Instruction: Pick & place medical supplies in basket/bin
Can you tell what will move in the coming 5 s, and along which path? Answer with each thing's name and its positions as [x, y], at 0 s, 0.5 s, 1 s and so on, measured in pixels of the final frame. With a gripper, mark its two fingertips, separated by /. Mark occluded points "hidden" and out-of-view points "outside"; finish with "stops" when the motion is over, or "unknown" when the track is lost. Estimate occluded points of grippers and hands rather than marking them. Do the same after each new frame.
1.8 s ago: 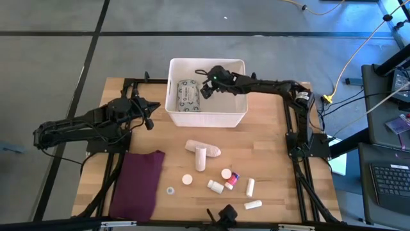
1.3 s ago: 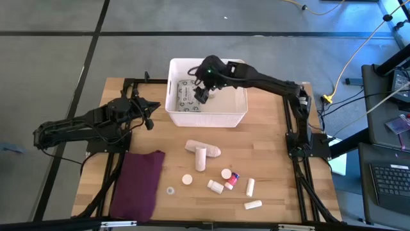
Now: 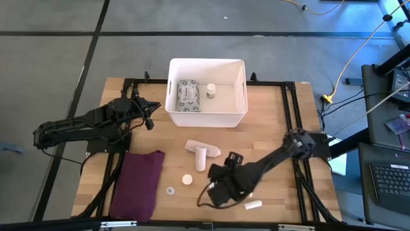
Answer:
robot's right gripper: [220, 180]/[225, 167] [218, 181]/[223, 168] [218, 181]/[225, 166] [223, 180]/[234, 168] [223, 179]/[233, 167] [221, 178]/[231, 167] [225, 180]/[235, 168] [223, 180]/[231, 168] stops

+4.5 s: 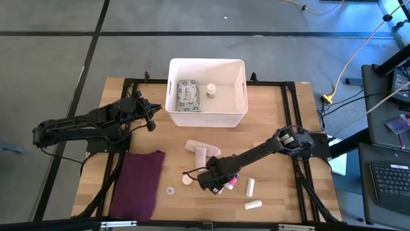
orange pill bottle with white cap: hidden hidden hidden hidden hidden hidden hidden hidden [194, 116] [201, 87] hidden
pink bottle with blue label: [232, 181] [232, 181] [232, 181] [232, 181] [232, 181] [232, 181] [232, 181] [230, 180] [228, 178] [226, 177] [225, 176]
robot's right gripper: [220, 181]/[230, 170] [220, 181]/[231, 170] [221, 181]/[231, 170] [221, 182]/[231, 172] [223, 180]/[230, 171] [223, 178]/[228, 172] [223, 178]/[228, 171] [204, 168]/[209, 159] [188, 115]/[193, 106] [208, 93]/[213, 85] [217, 102]/[220, 96]

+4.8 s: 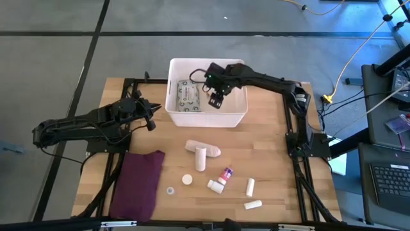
robot's right gripper: [214, 99]/[218, 92] [220, 108]/[224, 102] [221, 110]/[225, 104] [220, 114]/[224, 108] [220, 114]/[224, 108] [220, 114]/[224, 109] [219, 116]/[225, 108] [216, 109]/[223, 100] [202, 111]/[204, 96] [214, 165]/[212, 148] [228, 186]/[232, 170]

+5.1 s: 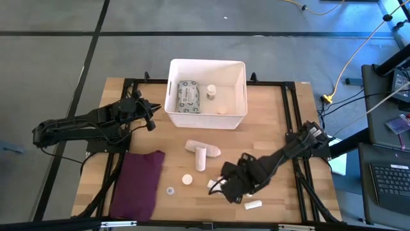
small white gauze roll: [250, 187] hidden hidden hidden hidden hidden [224, 117] hidden hidden hidden hidden
robot's right gripper: [232, 186]/[238, 170] [237, 188]/[250, 180] [241, 190]/[255, 187] [242, 186]/[253, 183] [246, 187]/[249, 186] [238, 162]/[241, 160] [219, 108]/[221, 105] [207, 83]/[209, 82] [204, 102]/[206, 100] [206, 107]/[208, 105] [204, 109]/[208, 107]

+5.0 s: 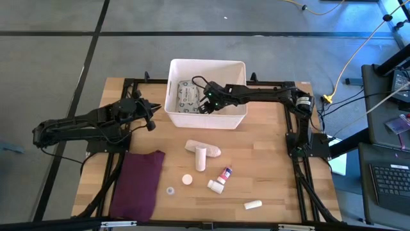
robot's left gripper: [161, 105]/[161, 106] [161, 105]/[161, 106] [161, 105]/[161, 106] [161, 105]/[161, 106] [161, 106]/[162, 107] [161, 106]/[162, 108] [161, 106]/[162, 108] [163, 107]/[164, 109] [167, 103]/[168, 111] [170, 108]/[169, 117] [191, 140]/[187, 148]
robot's right gripper: [204, 109]/[208, 107] [203, 109]/[208, 106] [189, 101]/[193, 95] [214, 122]/[219, 113] [233, 149]/[240, 141] [248, 151]/[255, 143] stops

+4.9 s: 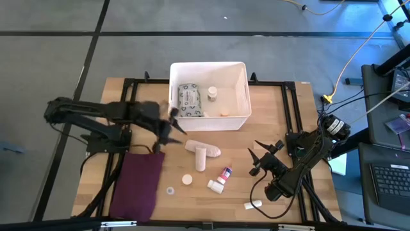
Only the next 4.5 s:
robot's left gripper: [187, 135]/[183, 143] [202, 155]/[197, 161] [205, 153]/[201, 160] [208, 150]/[204, 159] [206, 150]/[202, 159] [205, 148]/[198, 161] [207, 150]/[200, 163] [210, 155]/[200, 163] [207, 154]/[195, 158] [204, 152]/[195, 153]

